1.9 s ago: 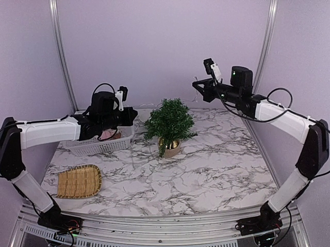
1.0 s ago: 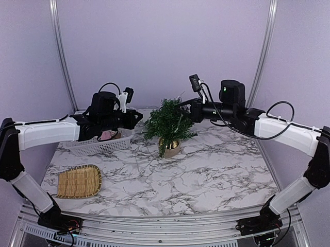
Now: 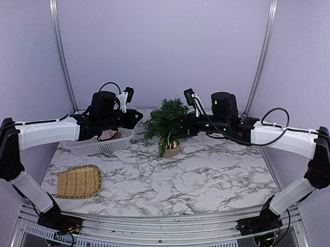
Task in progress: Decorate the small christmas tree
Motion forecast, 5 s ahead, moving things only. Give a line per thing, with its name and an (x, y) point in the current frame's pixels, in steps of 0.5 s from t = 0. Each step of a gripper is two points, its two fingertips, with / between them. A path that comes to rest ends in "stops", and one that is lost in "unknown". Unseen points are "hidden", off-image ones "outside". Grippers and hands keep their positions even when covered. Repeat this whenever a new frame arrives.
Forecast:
clear string lights with battery box: (167, 121) (169, 124) (168, 126) (170, 127) (170, 127) (169, 129) (168, 130) (168, 131) (166, 132) (159, 136) (154, 137)
robot's left gripper: (142, 116)/(142, 116) (142, 117)/(143, 117) (148, 128)/(148, 128) (151, 135)/(154, 137) (133, 140)/(143, 145) (126, 157)/(133, 164) (136, 160)/(142, 170) (142, 163)/(142, 164) (136, 156)/(136, 156) (137, 155)/(137, 155) (141, 143)/(141, 143)
robot's right gripper: (169, 122)/(178, 120) (183, 118)/(188, 117) (182, 119)/(186, 118) (184, 112)/(189, 111) (185, 110)/(190, 109) (184, 113)/(190, 110) (184, 115)/(189, 112) (185, 115)/(190, 113) (185, 115)/(190, 112) (173, 128)/(179, 119) (152, 147)/(155, 132)

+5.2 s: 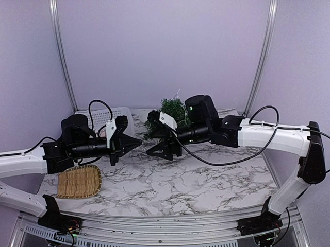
clear string lights with battery box: (152, 137) (155, 135) (158, 129) (161, 120) (165, 114) (168, 108) (170, 108) (172, 106) (170, 101) (165, 102) (160, 110)
robot's left gripper: (141, 143)/(141, 143) (142, 142)/(142, 142) (114, 120)/(125, 133) (127, 144)/(135, 158) (136, 146)/(138, 149) (126, 128)/(126, 128) (122, 109)/(123, 109) (134, 108)/(134, 108) (131, 91)/(131, 91) (130, 86)/(130, 86) (114, 90)/(114, 90)
robot's right gripper: (147, 154)/(149, 137) (141, 148)/(141, 147) (152, 117)/(152, 117) (161, 98)/(161, 98) (164, 94)/(165, 94) (177, 83)/(177, 83) (191, 86)/(192, 86) (205, 92)/(205, 92) (201, 90)/(201, 90) (194, 85)/(194, 84) (185, 89)/(189, 89)

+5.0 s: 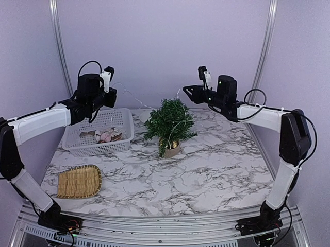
clear string lights with battery box: (159, 111) (161, 115) (165, 122) (162, 126) (158, 128) (156, 129) (155, 128) (156, 123) (156, 121) (153, 120) (149, 117)
robot's left gripper: (113, 91)/(113, 91) (106, 93)/(106, 93) (123, 124)/(123, 124) (135, 135)/(135, 135) (138, 136)/(138, 136) (139, 135)/(139, 135) (132, 129)/(136, 137) (115, 134)/(122, 142) (127, 132)/(132, 139) (130, 128)/(130, 128) (120, 117)/(120, 117)
robot's right gripper: (184, 89)/(188, 89) (188, 82)/(195, 81) (177, 87)/(183, 83) (151, 123)/(153, 115) (142, 131)/(144, 121) (139, 129)/(140, 127) (142, 128)/(142, 127) (154, 110)/(154, 110) (154, 109)/(154, 109) (156, 111)/(156, 111) (159, 123)/(165, 107)

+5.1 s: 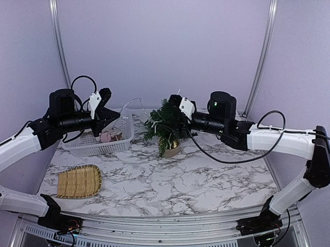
clear string lights with battery box: (148, 117) (151, 125) (153, 133) (153, 135) (155, 127) (159, 123) (159, 114) (162, 112) (164, 112) (165, 114) (157, 108)
robot's left gripper: (120, 116)/(120, 116) (127, 121)/(127, 121) (135, 132)/(135, 132) (135, 130)/(135, 131) (124, 125)/(128, 137) (128, 123)/(128, 123) (119, 107)/(127, 121) (125, 125)/(132, 135) (132, 128)/(135, 133) (130, 119)/(130, 119) (112, 94)/(112, 94)
robot's right gripper: (159, 123)/(166, 106) (153, 131)/(157, 108) (144, 127)/(146, 112) (143, 128)/(143, 127) (149, 111)/(149, 110) (155, 108)/(155, 108) (168, 93)/(168, 93) (175, 85)/(175, 85) (175, 84)/(175, 84) (183, 86)/(183, 85) (181, 80)/(181, 80)

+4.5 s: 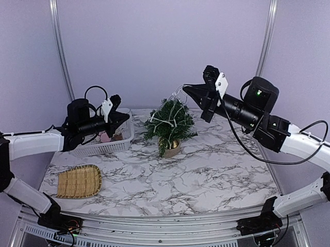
clear string lights with battery box: (166, 114) (157, 107) (159, 97) (167, 99) (175, 95) (177, 93) (176, 94) (173, 98) (169, 104) (165, 107) (159, 110)
robot's left gripper: (129, 117)/(129, 117) (112, 93)/(112, 93) (111, 79)/(111, 79) (131, 67)/(131, 67) (148, 64)/(148, 64) (152, 57)/(152, 57) (143, 60)/(143, 60) (136, 71)/(136, 71) (120, 70)/(120, 70) (108, 74)/(108, 74) (97, 68)/(98, 68)
robot's right gripper: (184, 87)/(184, 87) (180, 77)/(180, 77) (184, 71)/(184, 71) (208, 99)/(208, 98) (212, 104)/(212, 104) (214, 101)/(214, 101) (213, 107)/(213, 107) (207, 112)/(207, 112) (210, 111)/(210, 111) (209, 113)/(209, 113) (198, 112)/(199, 112)

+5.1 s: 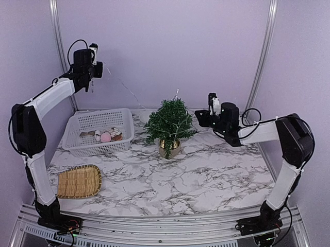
clear string lights with battery box: (158, 110) (157, 110) (153, 113) (152, 118) (153, 116) (160, 115) (168, 115) (169, 114) (174, 111) stops
robot's left gripper: (95, 66)/(95, 66) (90, 64)/(90, 64) (94, 76)/(94, 76) (99, 92)/(99, 92) (112, 90)/(112, 90) (150, 86)/(150, 86) (167, 87)/(167, 87) (171, 86)/(171, 86) (163, 89)/(166, 96) (154, 92)/(162, 107) (168, 97)/(177, 113)
robot's right gripper: (196, 113)/(198, 113) (194, 113)/(197, 113) (199, 97)/(205, 98) (202, 91)/(210, 90) (196, 95)/(203, 93) (181, 95)/(188, 86) (166, 105)/(171, 88) (171, 91)/(171, 91) (180, 81)/(180, 81) (182, 78)/(182, 78) (183, 76)/(183, 76)

